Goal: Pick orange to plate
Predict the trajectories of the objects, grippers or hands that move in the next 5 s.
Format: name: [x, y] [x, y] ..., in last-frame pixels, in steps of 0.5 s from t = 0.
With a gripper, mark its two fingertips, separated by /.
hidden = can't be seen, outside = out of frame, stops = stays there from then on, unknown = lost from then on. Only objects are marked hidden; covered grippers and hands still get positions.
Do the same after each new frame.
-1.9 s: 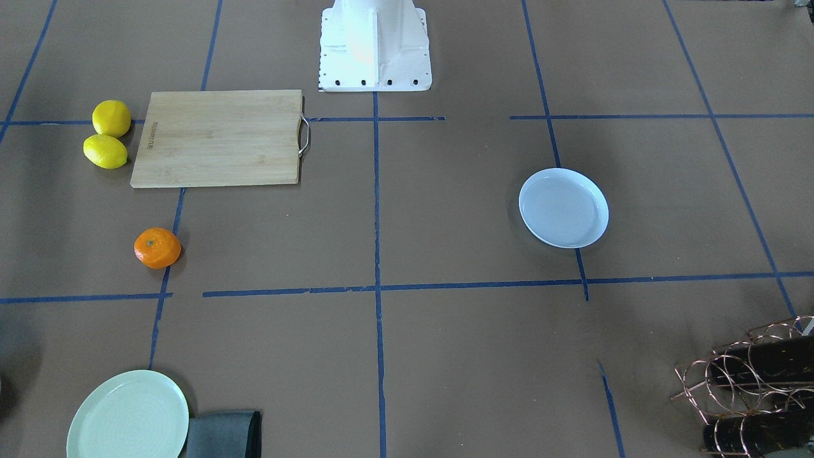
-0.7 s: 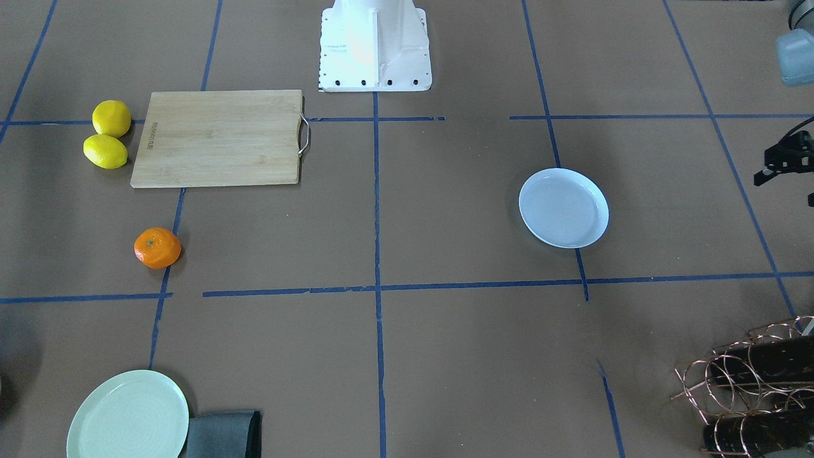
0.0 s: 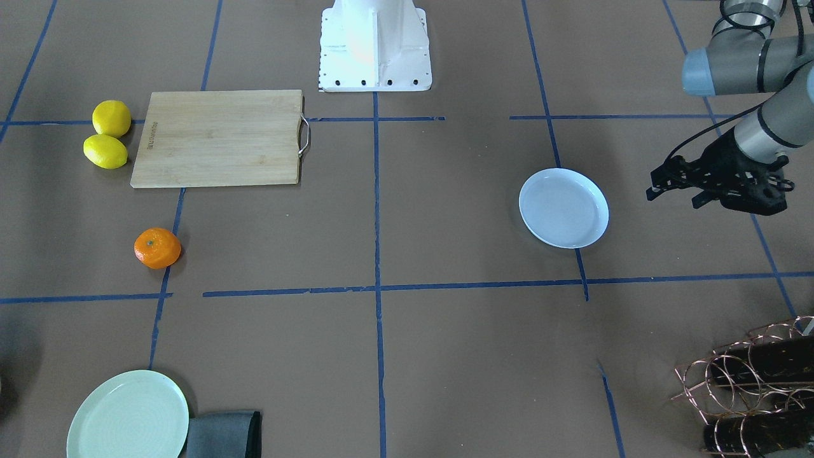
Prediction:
light blue plate: [563, 207] [563, 207] [563, 207] [554, 207] [540, 205] [487, 210] [415, 219] [384, 227] [378, 228] stops
robot's left gripper: [670, 205]/[628, 200] [634, 203]/[595, 201] [618, 205]/[583, 203] [614, 207]/[586, 205] [594, 204]/[592, 204] [523, 204]/[521, 204] [442, 216]/[441, 216] [421, 218]/[420, 218] [415, 221]/[408, 221] [421, 223]/[399, 223] [429, 229]/[406, 228]
robot's right gripper: outside outside outside outside outside outside outside outside outside [8, 189]/outside [120, 212]/[69, 221]

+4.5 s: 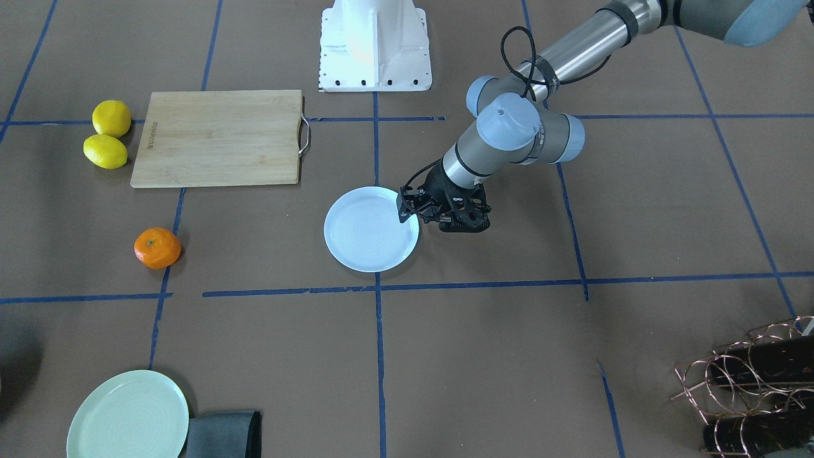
orange: [158, 248] [158, 248] [158, 248] [158, 248] [174, 244] [208, 236] [241, 229] [289, 221] [348, 215] [363, 218] [368, 224]
robot's left gripper: [422, 224]/[399, 223] [429, 229]/[406, 228] [432, 229]/[408, 228] [435, 228]/[407, 227] [436, 228]/[408, 227] [437, 228]/[409, 227] [437, 225]/[409, 223] [446, 208]/[418, 204] [461, 195]/[432, 189] stops
robot's right gripper: [16, 190]/outside [125, 214]/[74, 223] [168, 245]/[117, 251] [174, 250]/[124, 255] [176, 250]/[127, 255] [174, 251]/[135, 255] [216, 239]/[178, 243] [326, 216]/[290, 215] [373, 216]/[338, 216] [388, 224]/[353, 223] [387, 231]/[353, 229]

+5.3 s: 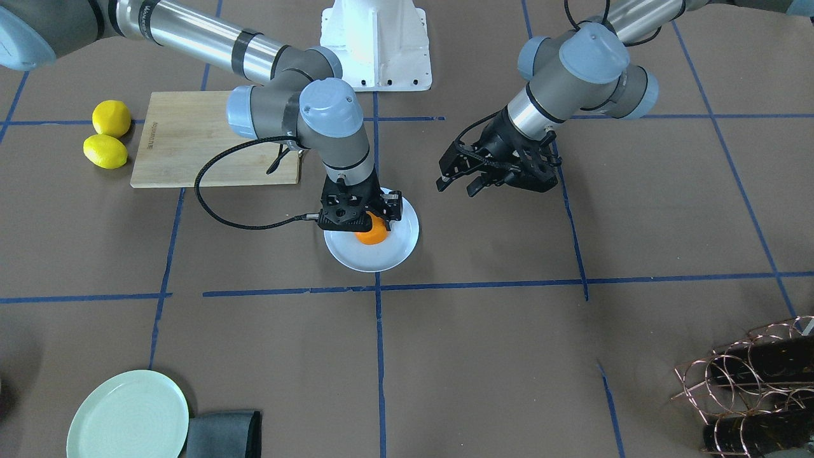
robot's left gripper: [465, 195]/[437, 189] [466, 195]/[437, 189] [480, 195]/[449, 189] [585, 213]/[550, 201] [743, 229]/[693, 211] outside outside outside outside/[813, 165] outside outside
robot's right gripper: [386, 231]/[352, 229] [393, 226]/[350, 225] [367, 215]/[322, 215] [248, 231]/[201, 234] [103, 251]/[51, 257] outside outside outside outside outside outside

